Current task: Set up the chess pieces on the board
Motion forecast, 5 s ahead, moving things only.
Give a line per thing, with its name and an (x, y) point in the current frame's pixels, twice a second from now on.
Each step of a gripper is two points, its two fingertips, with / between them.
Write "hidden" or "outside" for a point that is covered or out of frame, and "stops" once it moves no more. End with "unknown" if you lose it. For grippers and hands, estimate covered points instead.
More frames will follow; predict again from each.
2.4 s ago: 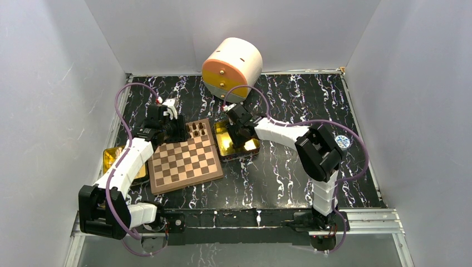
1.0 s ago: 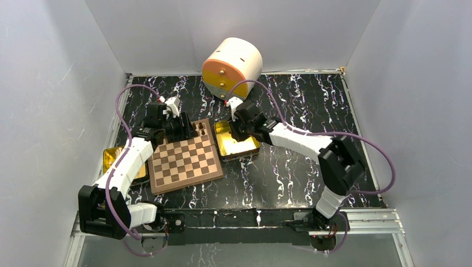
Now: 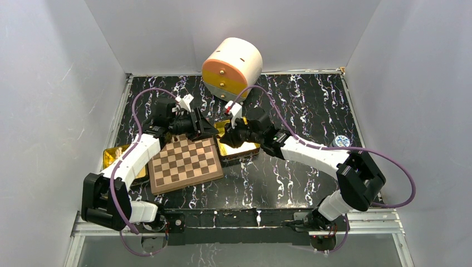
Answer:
dark chess piece: (221, 136) (221, 136) (221, 136) (221, 134) (221, 133) (221, 133) (219, 132) (212, 128) hidden hidden (151, 134)
robot's left gripper: (213, 135)/(219, 132) (216, 137)/(220, 134) (217, 136)/(219, 135) (217, 132)/(219, 131) (217, 128)/(219, 127) (218, 128)/(219, 127) (217, 130)/(219, 129) (203, 122)/(206, 121) (163, 120)/(166, 118) (142, 125)/(145, 124) (148, 133)/(150, 132)
robot's right gripper: (220, 139)/(222, 137) (219, 138)/(221, 136) (220, 139)/(222, 136) (220, 136)/(222, 133) (224, 140)/(228, 135) (223, 141)/(229, 133) (225, 139)/(226, 138) (229, 144)/(230, 142) (230, 147)/(231, 146) stops

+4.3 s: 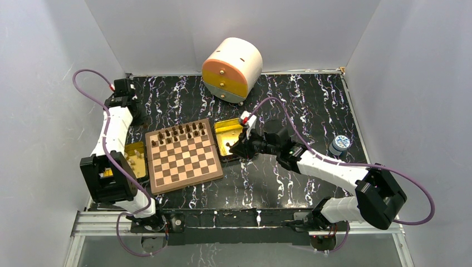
dark chess pawn: (229, 145) (229, 145) (229, 145) (229, 145) (229, 145) (229, 146) (228, 147) (226, 148) (219, 148) stops
robot's left gripper: (142, 124)/(145, 123) (147, 133)/(150, 132) (150, 135)/(153, 134) (150, 135)/(153, 134) (150, 135)/(153, 133) (150, 138)/(154, 136) (149, 136)/(154, 134) (153, 117)/(161, 113) (184, 114)/(189, 111) (209, 128)/(213, 132) (212, 137)/(213, 150)
robot's right gripper: (230, 149)/(230, 147) (230, 149)/(230, 148) (230, 149)/(230, 148) (229, 149)/(230, 148) (229, 150)/(230, 148) (229, 151)/(230, 150) (229, 152)/(230, 151) (227, 151)/(228, 150) (220, 150)/(221, 149) stops

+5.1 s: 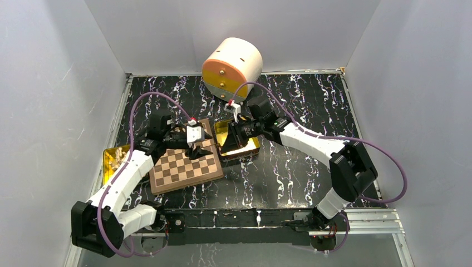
robot's left gripper: (213, 139)/(214, 153) (215, 145)/(214, 158) (214, 143)/(213, 154) (214, 147)/(214, 151) (215, 144)/(216, 147) (220, 132)/(222, 134) (222, 126)/(223, 128) (222, 126)/(223, 128) (222, 127)/(224, 129) (215, 126)/(226, 133) (184, 120)/(201, 118)
robot's right gripper: (221, 151)/(221, 150) (218, 151)/(218, 151) (214, 152)/(215, 152) (215, 153)/(215, 152) (217, 141)/(219, 140) (222, 130)/(226, 128) (222, 123)/(225, 121) (221, 123)/(223, 123) (222, 124)/(222, 123) (227, 121)/(227, 121) (231, 115)/(232, 115)

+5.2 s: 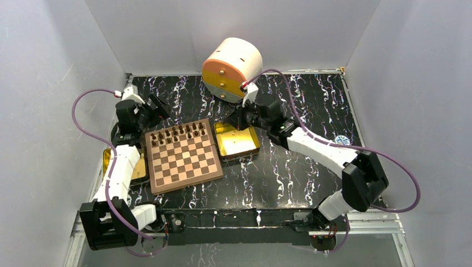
robot's left gripper: (156, 115)/(172, 106) (143, 134)/(157, 117) (134, 142)/(145, 123) (129, 145)/(141, 125) (128, 144)/(140, 124) (128, 144)/(140, 124) (128, 144)/(140, 124) (128, 144)/(140, 124) (128, 143)/(140, 123) (128, 143)/(140, 123) (137, 126)/(155, 111)
robot's right gripper: (226, 119)/(226, 119) (198, 132)/(198, 132) (184, 133)/(184, 133) (181, 136)/(182, 135) (181, 135)/(181, 135) (181, 135)/(181, 134) (181, 136)/(182, 135) (181, 136)/(182, 134) (181, 137)/(184, 134) (180, 136)/(183, 132) (188, 132)/(192, 128)

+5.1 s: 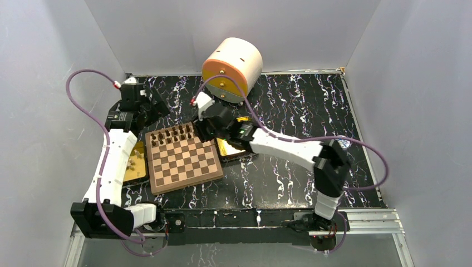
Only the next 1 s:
robot's left gripper: (146, 122)/(166, 110) (175, 129)/(194, 125) (186, 131)/(202, 131)
robot's right gripper: (195, 132)/(202, 126) (231, 147)/(250, 139) (246, 145)/(267, 143)

